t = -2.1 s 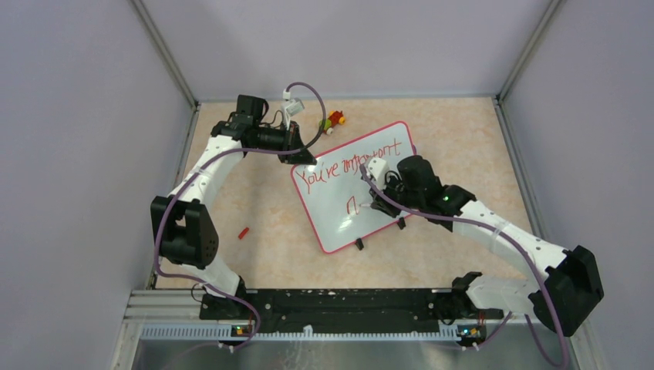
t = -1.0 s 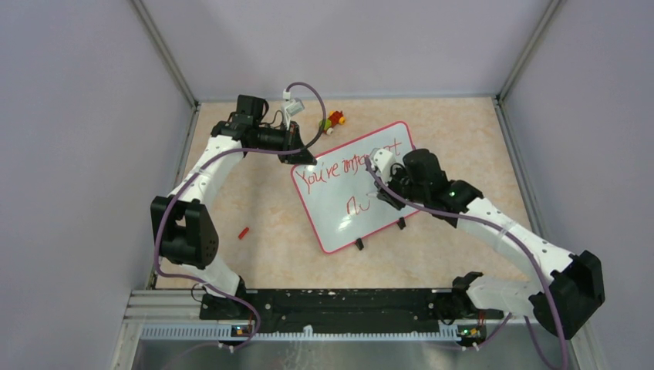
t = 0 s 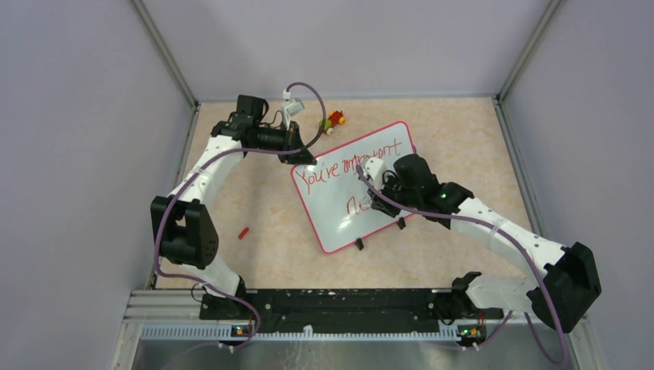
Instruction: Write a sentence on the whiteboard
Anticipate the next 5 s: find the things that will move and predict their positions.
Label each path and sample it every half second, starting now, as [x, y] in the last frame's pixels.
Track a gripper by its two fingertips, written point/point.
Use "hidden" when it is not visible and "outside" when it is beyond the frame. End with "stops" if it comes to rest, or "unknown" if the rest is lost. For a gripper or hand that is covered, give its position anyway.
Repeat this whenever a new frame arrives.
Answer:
white marker pen: [376, 204] [385, 195] [388, 198] [393, 206] [393, 188] [399, 206] [399, 187] [400, 191] [402, 198] [402, 200] [390, 199]
robot's left gripper: [316, 161]/[317, 162] [316, 161]/[317, 162] [316, 161]/[317, 162] [316, 161]/[317, 162] [316, 161]/[317, 162] [316, 161]/[317, 162] [316, 161]/[317, 162] [316, 161]/[317, 162] [316, 161]/[317, 161] [315, 160]/[319, 164] [277, 123]/[286, 129]
robot's right gripper: [373, 204]/[373, 203] [382, 194]/[383, 193] [383, 194]/[384, 193] [390, 207]/[390, 206] [389, 186]/[389, 185] [395, 209]/[396, 208] [395, 184]/[395, 183] [399, 199]/[400, 198] [400, 200]/[401, 199] [398, 200]/[398, 200] [386, 188]/[386, 187]

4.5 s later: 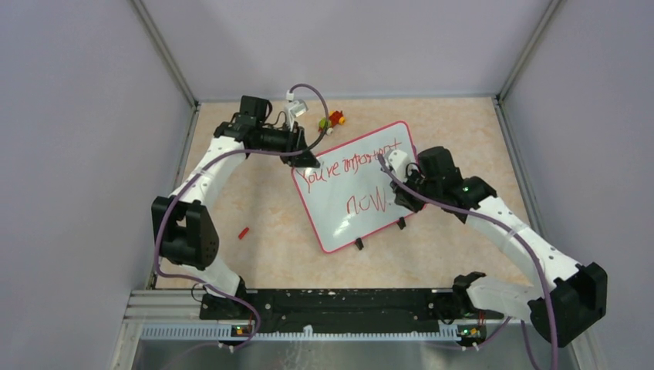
white marker pen: [402, 199] [390, 199] [380, 199] [377, 203] [377, 203] [377, 203] [376, 200] [379, 182] [379, 180] [375, 176] [370, 180]
red marker cap: [243, 233] [243, 233] [243, 233] [243, 233] [243, 233] [243, 233] [246, 200] [267, 136] hidden hidden hidden
robot's left gripper: [315, 159]/[319, 164] [272, 121]/[282, 128] [235, 188]/[245, 192] [236, 230]/[246, 236] [236, 230]/[244, 236] [240, 229]/[242, 231] [243, 206]/[243, 206] [272, 138]/[272, 138] [330, 168]/[330, 168] [324, 175]/[324, 175] [331, 180]/[331, 180]
robot's right gripper: [397, 199]/[398, 198] [385, 188]/[385, 187] [377, 197]/[378, 196] [376, 201]/[376, 200] [376, 201]/[376, 200] [376, 201]/[376, 200] [376, 198]/[376, 198] [380, 178]/[380, 178] [379, 178]/[379, 178] [375, 175]/[375, 175] [370, 181]/[370, 181]

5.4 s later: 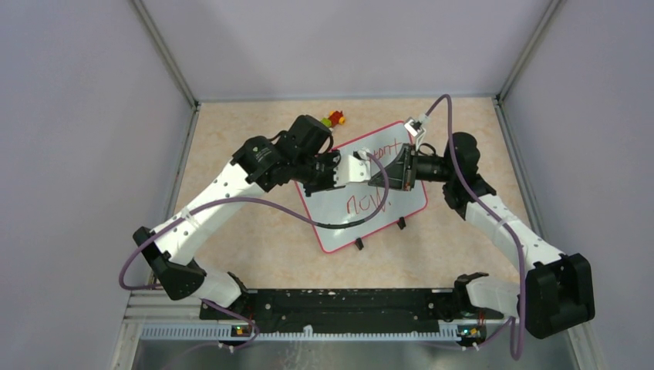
white marker pen: [369, 182] [366, 184] [364, 186] [360, 184] [364, 175] [365, 171] [362, 172] [356, 174] [353, 175] [351, 176] [348, 178]
red marker cap: hidden hidden hidden hidden [343, 173] [345, 171] [343, 172] [337, 175] [334, 176] [333, 177] [329, 179]
robot's left gripper: [334, 184]/[334, 184] [334, 186]/[334, 186] [337, 190]/[337, 190] [339, 188]/[339, 188] [343, 162]/[346, 186] [319, 164]/[323, 175] [326, 175]/[326, 181] [333, 178]/[333, 184] [337, 181]/[337, 182] stops
robot's right gripper: [369, 181]/[369, 181] [367, 184]/[367, 183] [364, 186]/[364, 186] [357, 185]/[357, 184] [360, 176]/[360, 176] [367, 167]/[367, 167] [363, 171]/[363, 171] [356, 172]/[356, 172] [353, 174]/[353, 173] [351, 174]/[351, 174] [345, 177]/[345, 177]

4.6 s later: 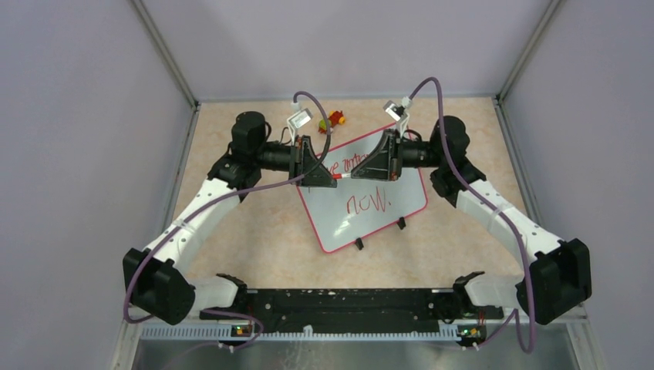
white marker pen: [350, 176] [347, 179] [344, 180] [349, 176] [354, 173] [354, 174] [352, 175] [350, 177] [348, 179] [342, 171] [278, 123]
red marker cap: [332, 177] [328, 179] [325, 180] [329, 177] [332, 174] [333, 175] [333, 177] [332, 178] hidden hidden [266, 148]
robot's left gripper: [338, 182]/[338, 184] [339, 185]/[339, 187] [341, 176]/[342, 186] [325, 161]/[330, 180] [332, 170]/[334, 181] [333, 178]/[333, 181] [333, 180]/[334, 182] [338, 178]/[339, 184] [342, 175]/[343, 186] [334, 177]/[334, 177] [271, 139]/[271, 139]
robot's right gripper: [350, 174]/[350, 174] [344, 178]/[344, 178] [341, 180]/[341, 180] [350, 172]/[350, 172] [350, 171]/[350, 171] [350, 173]/[350, 173] [350, 174]/[350, 174] [351, 177]/[351, 177] [351, 179]/[351, 179] [354, 173]/[356, 170] [401, 141]/[406, 138]

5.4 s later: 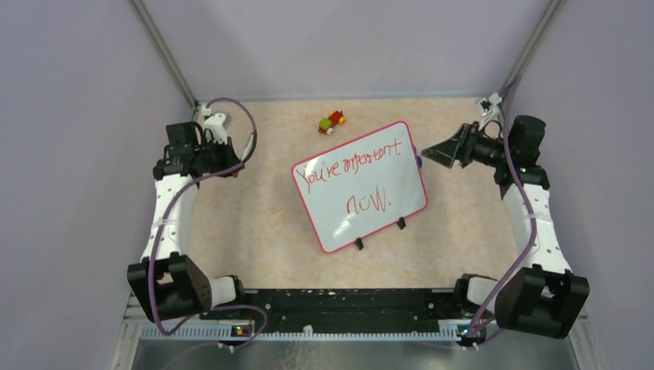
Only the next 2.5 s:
white marker pen: [247, 149] [252, 194] [255, 202] stops
red marker cap: [237, 172] [243, 208] [250, 222] stops
robot's left gripper: [242, 165]/[242, 165] [248, 204]/[249, 205] [248, 215]/[253, 216] [240, 204]/[261, 207] [235, 139]/[259, 144] unknown
robot's right gripper: [422, 151]/[432, 148] [420, 170]/[431, 167] [420, 171]/[432, 167] [420, 171]/[432, 167] [434, 152]/[450, 147] unknown

